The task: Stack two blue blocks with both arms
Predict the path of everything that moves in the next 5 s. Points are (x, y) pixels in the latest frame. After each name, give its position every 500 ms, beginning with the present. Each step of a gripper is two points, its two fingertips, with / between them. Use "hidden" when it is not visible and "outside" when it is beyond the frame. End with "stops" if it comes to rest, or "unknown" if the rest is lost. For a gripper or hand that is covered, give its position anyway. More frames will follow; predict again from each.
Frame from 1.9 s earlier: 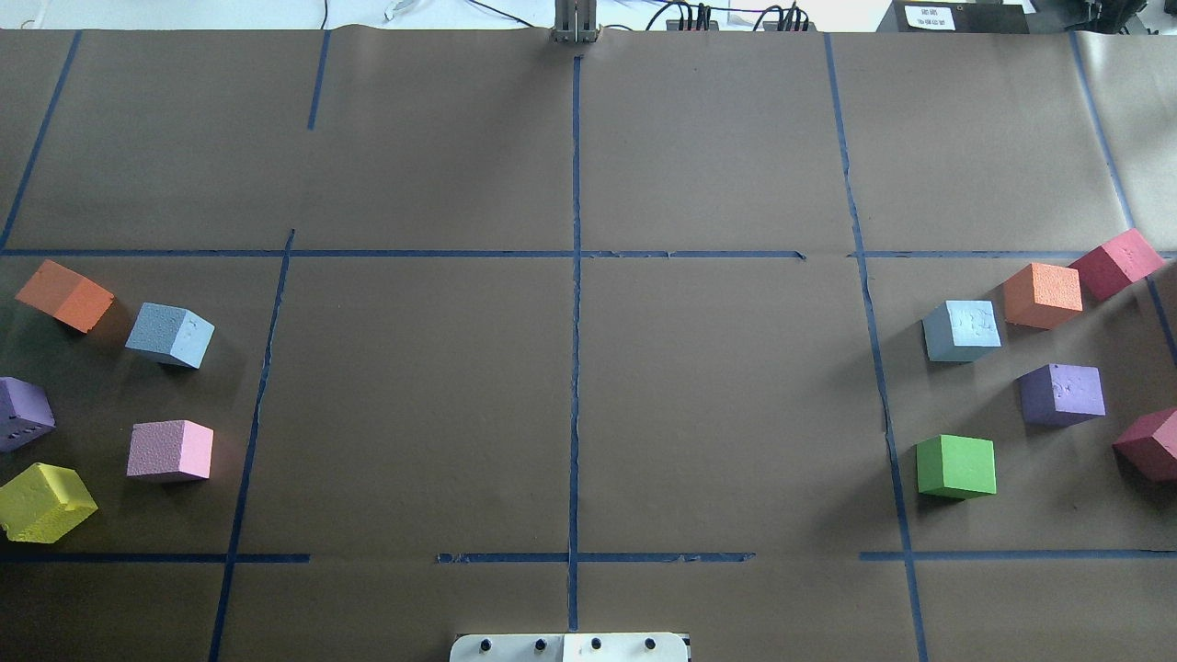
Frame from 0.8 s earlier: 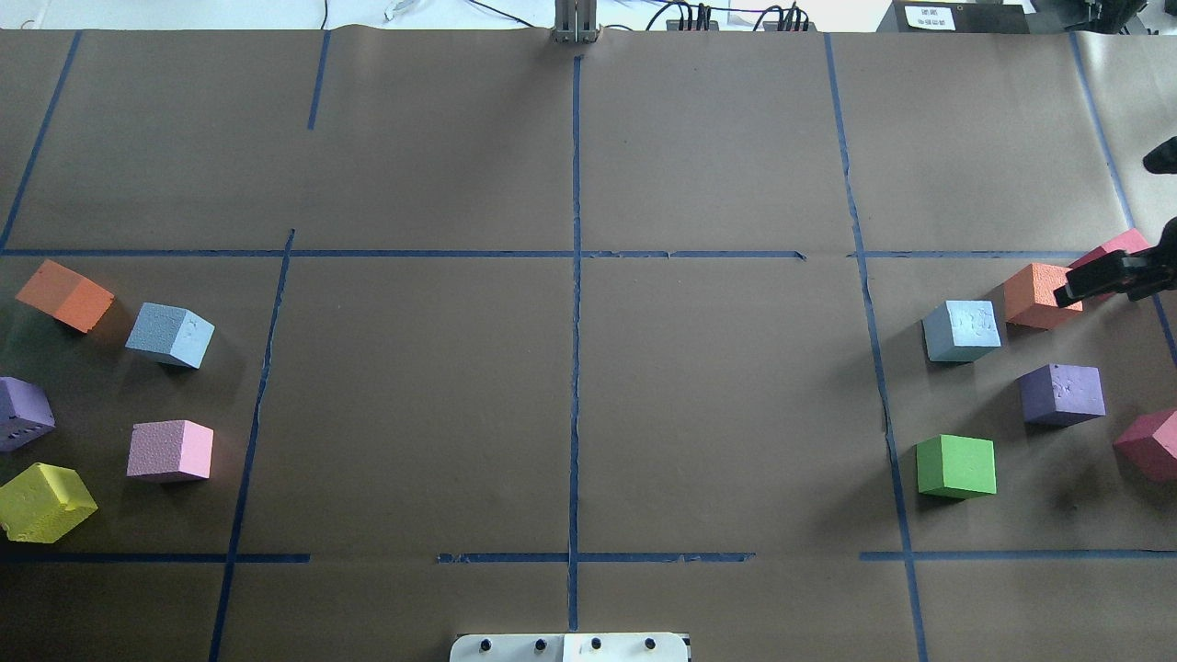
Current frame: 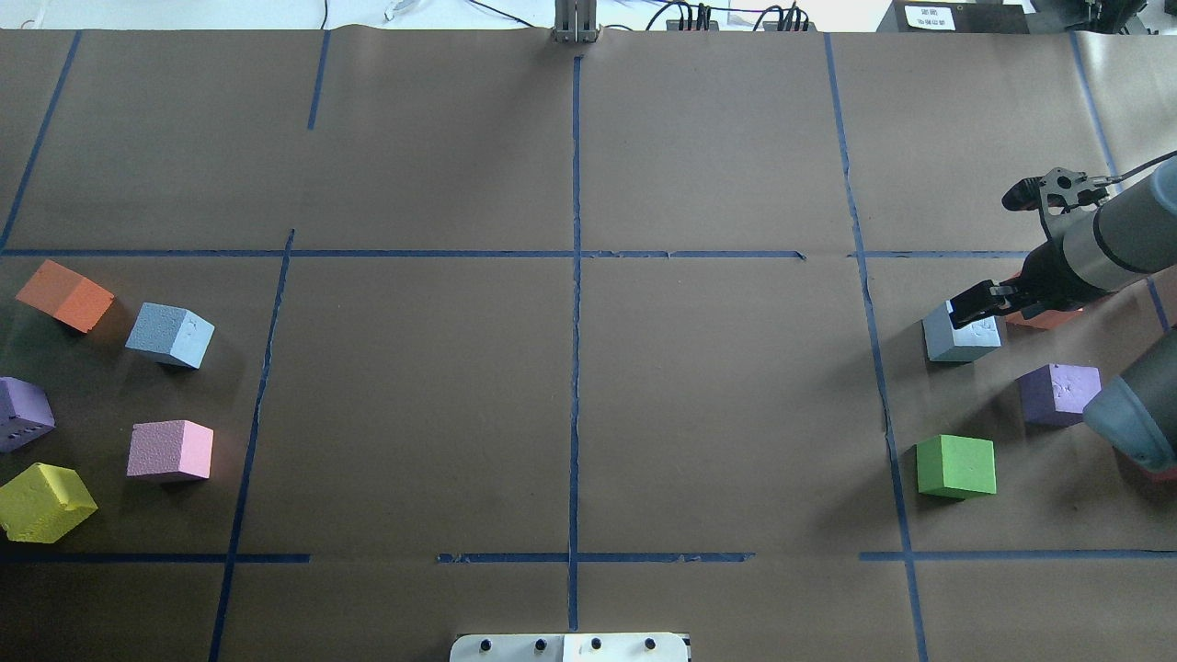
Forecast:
light blue block: (962, 331) (962, 331) (960, 330) (924, 312) (764, 300) (605, 307) (568, 325) stops
robot's right gripper: (954, 321)/(1019, 312) (940, 331)/(1003, 321) (930, 348)/(991, 337) (913, 335)/(951, 328) (742, 306)/(779, 301) (574, 314)/(614, 314) (549, 335)/(591, 335) (542, 304)/(609, 306) (663, 180)/(735, 177) (985, 174)/(1056, 155) outside

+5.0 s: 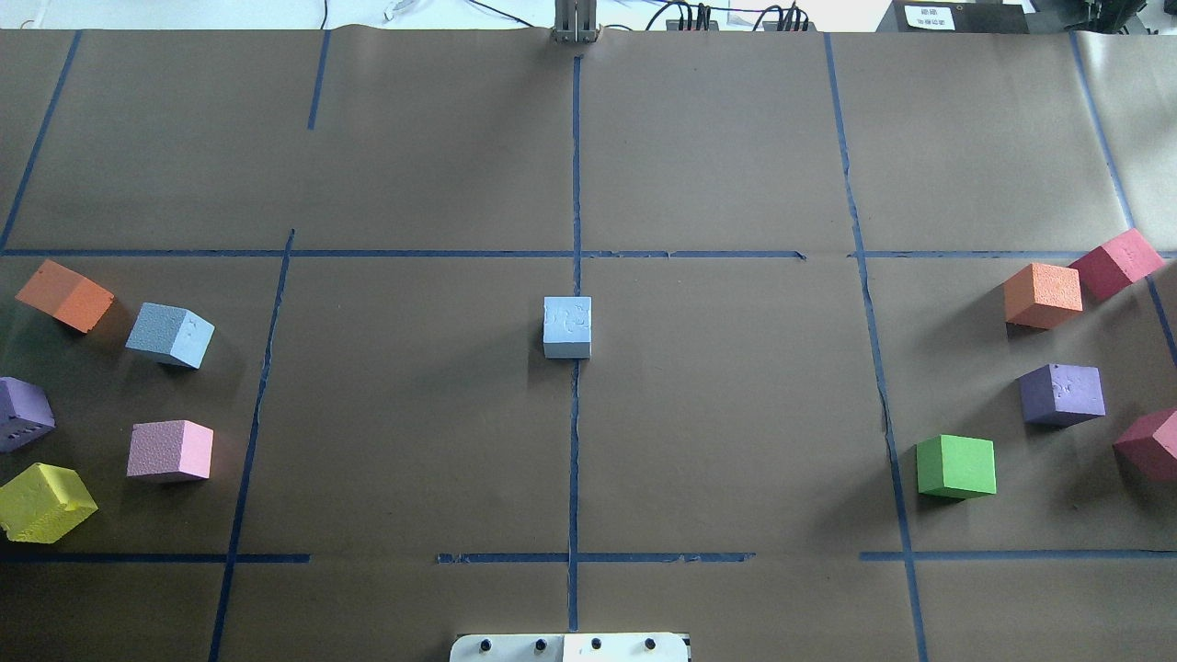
light blue block: (169, 335) (169, 335) (169, 335) (169, 335) (170, 334) (182, 327) (259, 293) (453, 299) (562, 306) stops
robot's left gripper: outside (49, 277)/(119, 285) (104, 308)/(169, 320) (120, 326)/(184, 339) (142, 329)/(201, 341) (181, 319)/(217, 327) (327, 283)/(368, 285) (508, 291)/(552, 289) (544, 311)/(586, 311) stops

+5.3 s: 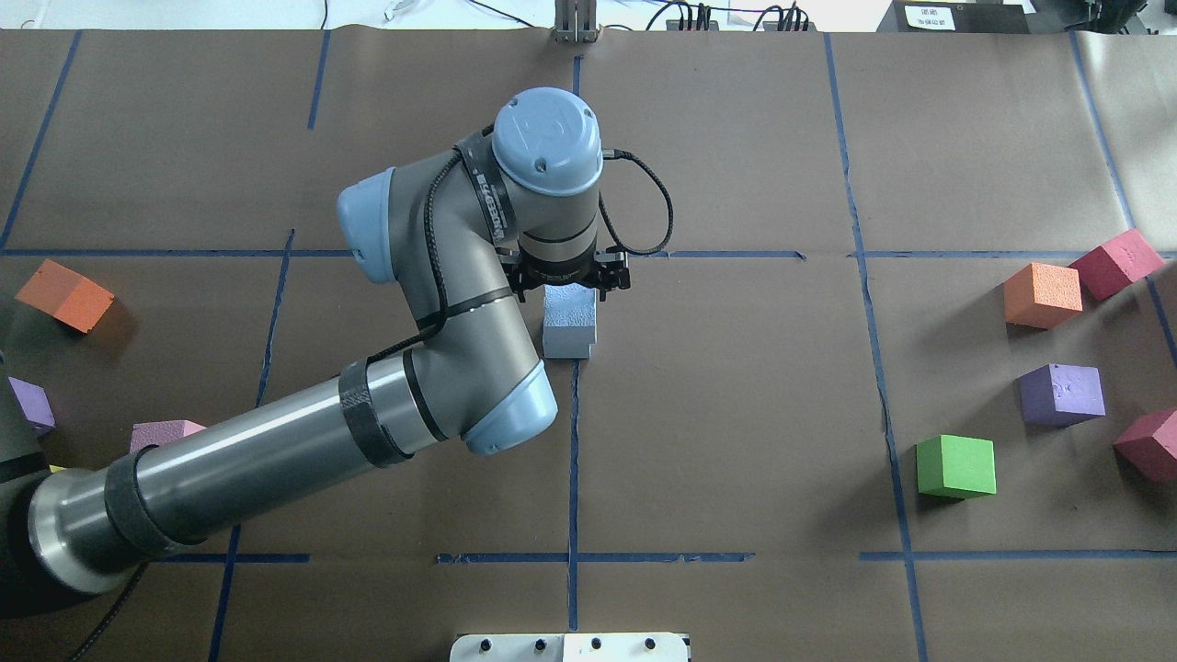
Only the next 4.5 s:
robot's left gripper: (527, 295)/(598, 294) (390, 244)/(466, 252) (57, 226)/(129, 248) outside outside outside outside outside outside outside

